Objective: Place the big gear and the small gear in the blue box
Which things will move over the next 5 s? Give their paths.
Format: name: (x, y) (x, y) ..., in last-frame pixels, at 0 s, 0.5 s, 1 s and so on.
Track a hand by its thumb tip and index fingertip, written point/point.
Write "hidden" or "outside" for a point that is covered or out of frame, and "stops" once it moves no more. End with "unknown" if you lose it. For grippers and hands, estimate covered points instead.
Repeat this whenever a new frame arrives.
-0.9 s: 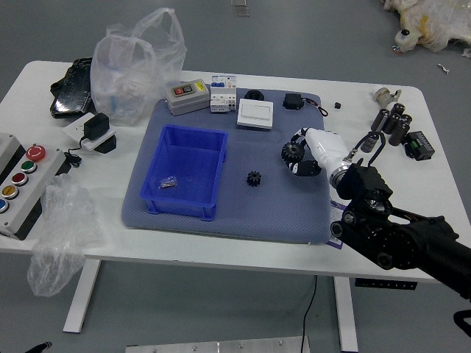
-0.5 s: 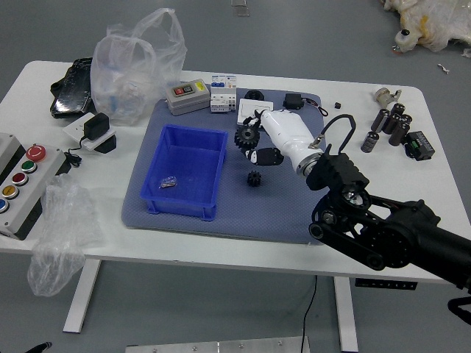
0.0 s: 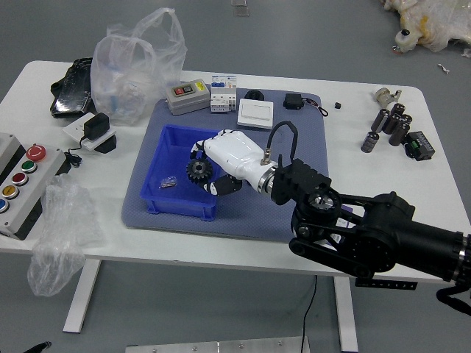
big black gear: (199, 171) (202, 180) (207, 185) stops
small black gear: hidden hidden (254, 179) (254, 178) (254, 177) (252, 165) (225, 154) (202, 178) (202, 197) (201, 201) (201, 201)
small clear packet: (169, 182) (171, 183) (180, 188) stops
white robot hand: (205, 186)/(192, 156) (206, 185)/(191, 145) (215, 171)/(210, 113) (251, 183)/(250, 137) (256, 185)/(251, 157) (257, 175)/(249, 157) (231, 165)/(221, 145) (207, 177)/(195, 153) (209, 159)/(200, 127) (227, 109)/(243, 64) (301, 76)/(337, 43)

